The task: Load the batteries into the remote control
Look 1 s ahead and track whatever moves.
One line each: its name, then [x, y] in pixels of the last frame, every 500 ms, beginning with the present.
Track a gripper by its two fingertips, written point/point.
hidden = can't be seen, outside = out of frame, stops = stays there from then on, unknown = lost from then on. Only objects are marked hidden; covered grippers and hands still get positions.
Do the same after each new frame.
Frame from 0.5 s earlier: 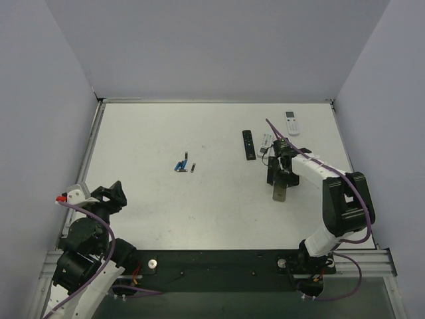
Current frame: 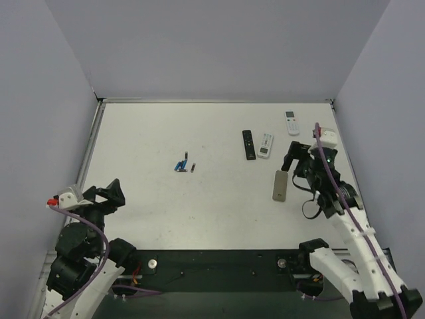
robot's left gripper: [94, 187]/[117, 179] [72, 183]/[95, 173] [84, 182]/[106, 172]
robot's right gripper: [286, 158]/[308, 162] [329, 171]/[355, 181] [329, 173]/[355, 186]

